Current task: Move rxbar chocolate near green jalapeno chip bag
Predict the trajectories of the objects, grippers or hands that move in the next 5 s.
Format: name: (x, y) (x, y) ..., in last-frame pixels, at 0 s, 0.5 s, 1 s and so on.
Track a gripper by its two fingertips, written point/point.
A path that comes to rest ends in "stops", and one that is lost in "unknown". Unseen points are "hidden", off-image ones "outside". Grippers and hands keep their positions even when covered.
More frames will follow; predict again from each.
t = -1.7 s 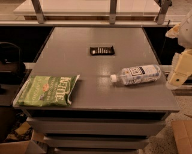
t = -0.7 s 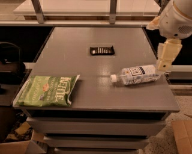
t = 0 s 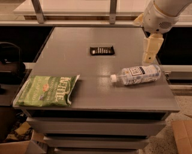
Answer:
black rxbar chocolate bar: (102, 51) (102, 51) (102, 51) (102, 51) (102, 51) (102, 51) (102, 51) (102, 51) (102, 51) (106, 54) (107, 54)
robot gripper with cream fingers: (133, 24)/(146, 64) (123, 22)/(136, 59) (112, 22)/(126, 56) (103, 25)/(116, 56) (98, 31)/(110, 59) (97, 35)/(109, 61) (96, 40)/(107, 64) (96, 42)/(108, 65) (97, 45)/(108, 64) (101, 51)/(106, 60) (102, 51)/(105, 58)

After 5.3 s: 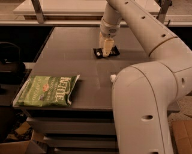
black rxbar chocolate bar: (106, 52) (105, 46) (97, 41) (81, 42) (64, 45) (60, 54) (55, 62) (57, 64) (56, 66) (56, 67) (56, 68)
robot gripper with cream fingers: (102, 50)/(105, 56) (100, 44)/(104, 50) (92, 38)/(97, 46) (75, 37)/(82, 46) (56, 39)/(66, 50) (52, 48)/(62, 58) (47, 56)/(58, 66) (49, 57)/(59, 68) (48, 57)/(60, 68) (48, 57)/(60, 67) (44, 51)/(65, 70)

